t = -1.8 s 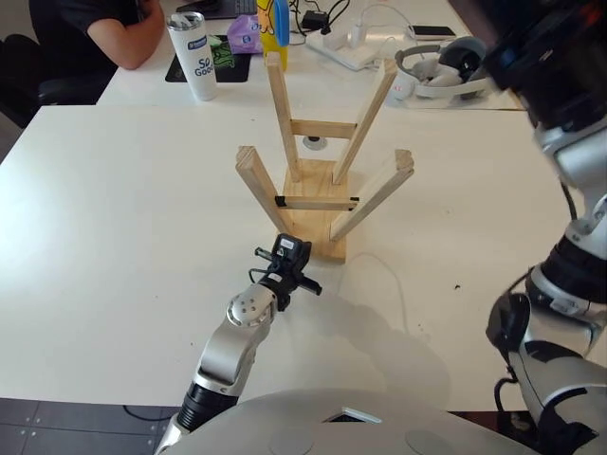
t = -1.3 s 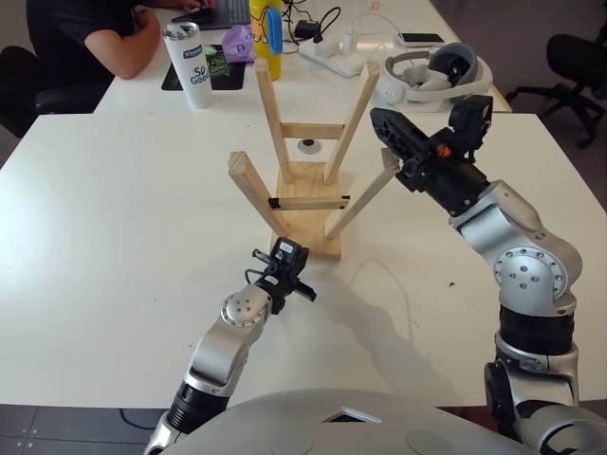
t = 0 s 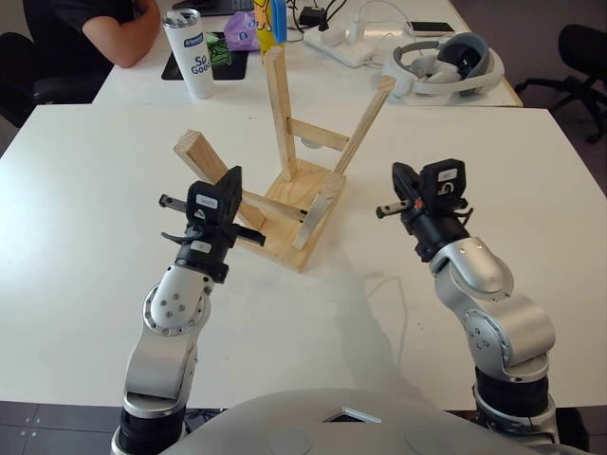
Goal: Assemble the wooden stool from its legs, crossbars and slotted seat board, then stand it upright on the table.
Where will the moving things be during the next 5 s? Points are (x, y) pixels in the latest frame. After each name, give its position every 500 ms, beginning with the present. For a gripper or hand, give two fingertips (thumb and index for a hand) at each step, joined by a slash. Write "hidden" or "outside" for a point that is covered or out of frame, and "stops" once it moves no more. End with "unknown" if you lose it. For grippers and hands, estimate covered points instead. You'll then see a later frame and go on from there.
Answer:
wooden stool: (290, 177) (291, 177) (300, 174) (309, 171) (318, 168) (317, 168) (313, 168) (314, 169) (318, 173) (321, 177) (324, 180)
left gripper: (235, 167)/(240, 168) (117, 125)/(122, 125) (154, 141)/(159, 141) (191, 157)/(196, 157) (228, 173)/(232, 173) (213, 145)/(218, 145) (244, 183)/(248, 184) (251, 228)/(255, 230) (251, 233)/(254, 235) (250, 238)/(253, 241) (248, 242)/(250, 245)
right gripper: (393, 165)/(397, 162) (368, 193)/(372, 191) (359, 207)/(362, 204) (350, 221)/(353, 218) (340, 235)/(343, 231) (426, 162)/(431, 160) (380, 177)/(385, 174) (376, 184)/(379, 180) outside outside outside

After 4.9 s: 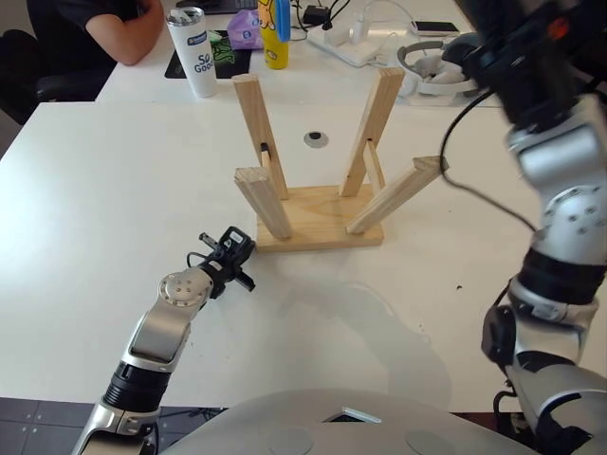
wooden stool: (324, 180) (323, 180) (321, 181) (318, 189) (313, 159) (311, 153) (312, 171) (312, 175) (312, 173) (304, 159) (304, 159)
left gripper: (249, 243)/(252, 246) (240, 240)/(243, 243) (246, 238)/(249, 241) (245, 246)/(248, 249) (235, 217)/(238, 221) (224, 208)/(227, 211) (213, 219)/(217, 220) (223, 225)/(226, 227) (239, 230)/(243, 232) (252, 214)/(257, 216) (222, 204)/(226, 206)
right gripper: outside (400, 216)/(402, 212) (384, 231)/(385, 227) (378, 245)/(380, 241) (382, 223)/(384, 219) (384, 217)/(386, 213) (382, 227)/(385, 225) (378, 232)/(381, 229) (373, 233)/(377, 230) (359, 205)/(363, 202) (374, 201)/(377, 198)

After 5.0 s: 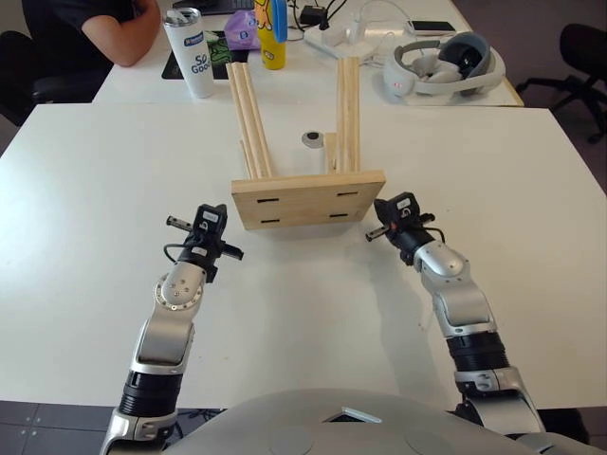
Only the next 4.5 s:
wooden stool: (304, 159) (303, 159) (302, 147) (301, 129) (302, 114) (306, 104) (312, 115) (320, 139) stops
left gripper: (222, 204)/(226, 206) (229, 202)/(233, 204) (224, 181)/(228, 183) (215, 146)/(220, 148) (208, 110)/(214, 111) (209, 88)/(214, 90) (217, 84)/(222, 87) (227, 86)/(232, 89) (117, 37)/(123, 37) (150, 26)/(156, 26)
right gripper: (374, 201)/(377, 198) (372, 198)/(377, 195) (376, 176)/(381, 173) (381, 140)/(386, 137) (389, 113)/(395, 110) (395, 101)/(400, 97) (395, 118)/(399, 114) (392, 150)/(396, 145) (440, 86)/(446, 84) (409, 14)/(415, 14)
human hand on the left: (136, 5)/(139, 1) (136, 4)/(140, 1) (137, 4)/(141, 1) (137, 4)/(140, 1) (135, 4)/(139, 1) (136, 4)/(140, 1) (135, 4)/(139, 1) (133, 5)/(137, 1) (141, 16)/(147, 14) (117, 29)/(125, 40)

